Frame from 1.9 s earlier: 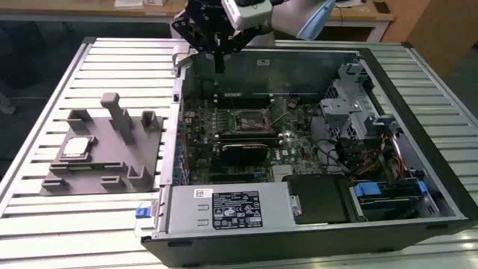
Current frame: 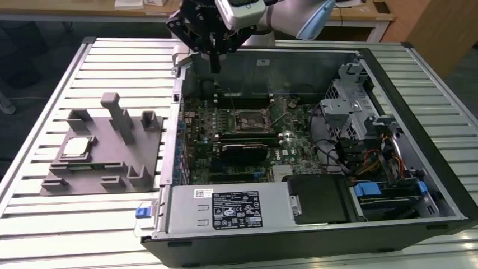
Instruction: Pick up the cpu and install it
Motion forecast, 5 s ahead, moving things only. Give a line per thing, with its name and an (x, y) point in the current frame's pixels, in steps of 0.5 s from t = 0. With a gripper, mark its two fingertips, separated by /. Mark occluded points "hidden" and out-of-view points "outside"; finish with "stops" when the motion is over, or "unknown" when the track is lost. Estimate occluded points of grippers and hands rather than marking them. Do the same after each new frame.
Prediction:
gripper: (217, 70)/(216, 70) (215, 70)/(215, 70) (214, 70)/(214, 70) (213, 70)/(213, 70) (211, 70)/(211, 70) (209, 70)/(209, 70) (207, 70)/(207, 70) (205, 70)/(205, 70) (203, 70)/(203, 70) (201, 70)/(201, 70) (199, 70)/(199, 70)

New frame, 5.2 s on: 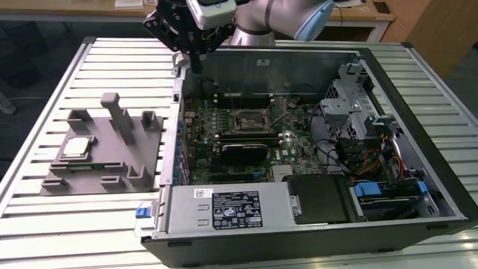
gripper: (198, 70)/(198, 70) (196, 70)/(196, 70) (194, 70)/(193, 70) (191, 70)/(191, 70) (188, 70)/(188, 70) (186, 70)/(186, 70) (183, 70)/(183, 70) (180, 70)/(179, 70) (176, 70)/(176, 70) (173, 70)/(173, 70) (169, 70)/(169, 70)

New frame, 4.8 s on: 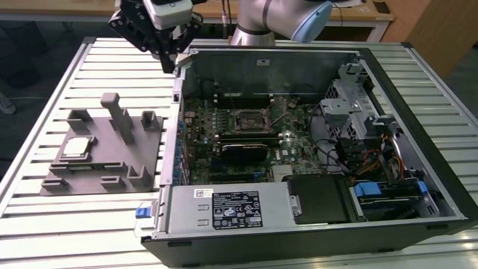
gripper: (171, 70)/(171, 70) (167, 70)/(167, 70) (163, 70)/(163, 70) (159, 70)/(159, 70) (155, 70)/(155, 70) (150, 70)/(150, 70) (144, 70)/(144, 70) (139, 70)/(138, 70) (134, 70)/(133, 70) (128, 70)/(128, 70) (123, 70)/(123, 70)

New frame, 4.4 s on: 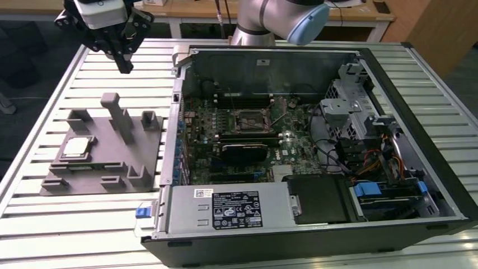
gripper: (129, 70)/(129, 70) (124, 70)/(124, 70) (119, 70)/(118, 70) (114, 70)/(114, 70) (109, 70)/(109, 70) (104, 70)/(103, 70) (99, 70)/(98, 70) (94, 70)/(93, 70) (89, 70)/(88, 70) (84, 70)/(83, 70) (79, 70)/(78, 70)

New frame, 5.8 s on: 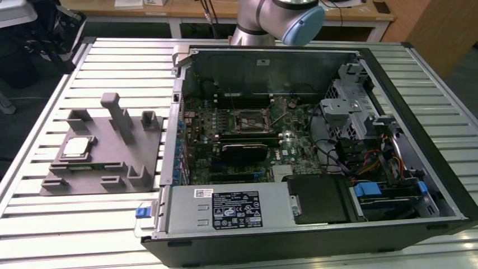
gripper: (71, 70)/(71, 70) (67, 70)/(67, 70) (65, 72)/(64, 72) (64, 74)/(64, 74) (64, 77)/(64, 77) (64, 80)/(63, 80) (63, 83)/(63, 83) (62, 87)/(62, 87) (62, 90)/(61, 90) (62, 92)/(61, 92) (61, 95)/(61, 95)

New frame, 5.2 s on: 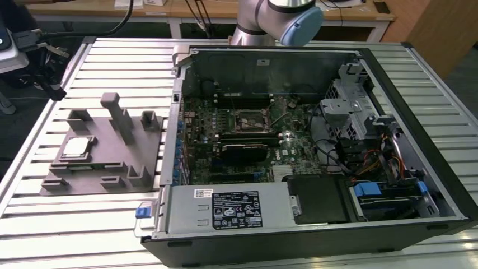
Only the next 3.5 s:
gripper: (61, 96)/(61, 96) (61, 99)/(61, 99) (61, 101)/(60, 101) (61, 104)/(60, 104) (61, 107)/(61, 107) stops

